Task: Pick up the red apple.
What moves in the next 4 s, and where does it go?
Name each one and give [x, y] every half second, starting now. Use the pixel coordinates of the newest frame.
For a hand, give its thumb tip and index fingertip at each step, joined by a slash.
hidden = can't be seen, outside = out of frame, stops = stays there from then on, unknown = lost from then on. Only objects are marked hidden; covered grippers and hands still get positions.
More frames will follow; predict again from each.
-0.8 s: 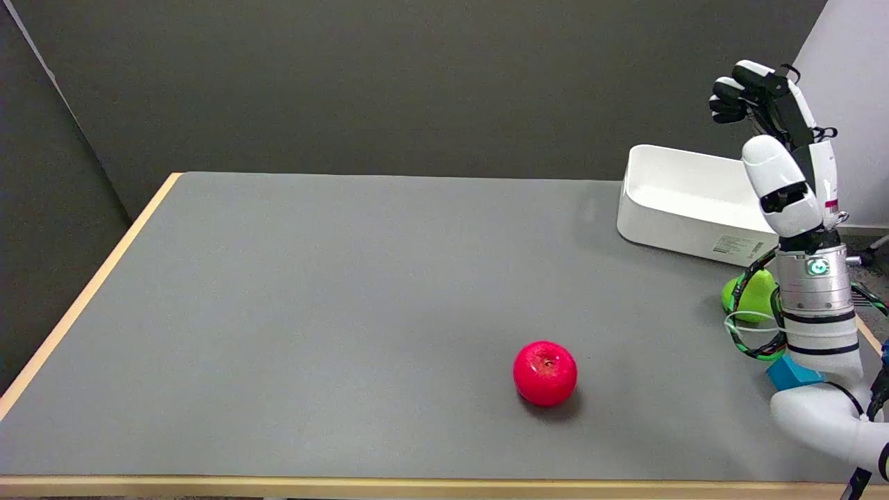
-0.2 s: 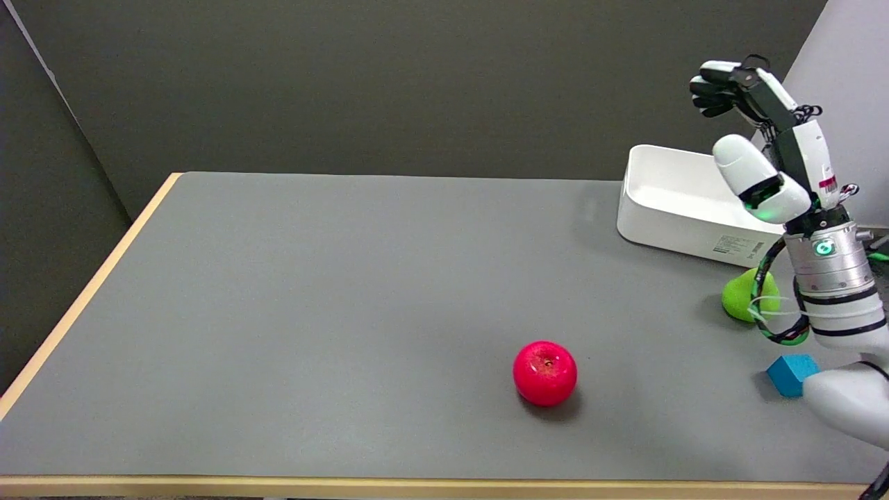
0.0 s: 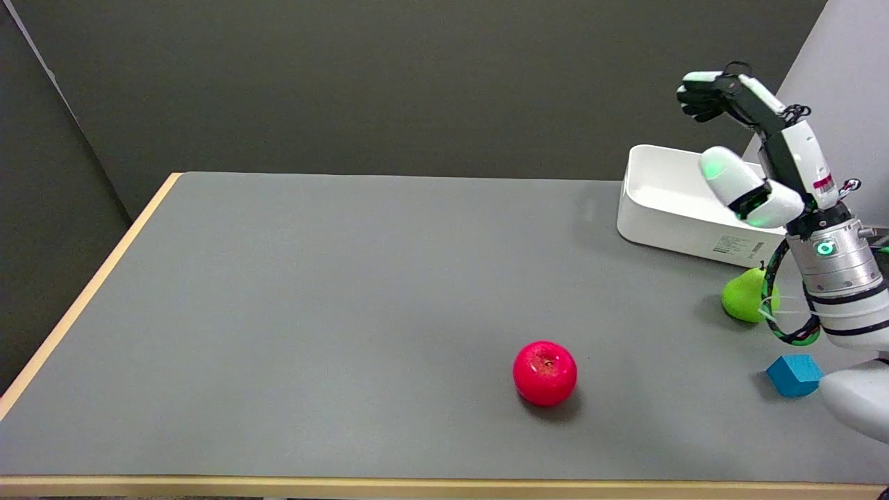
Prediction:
white five-fingered robot hand: [707, 161]/[685, 81] [658, 246]/[635, 162] [618, 343]/[577, 251] [584, 412]/[529, 314] [559, 429]/[498, 333] [547, 420]/[492, 331] [540, 416]/[492, 337] [537, 414]/[495, 346] [535, 413]/[502, 353]

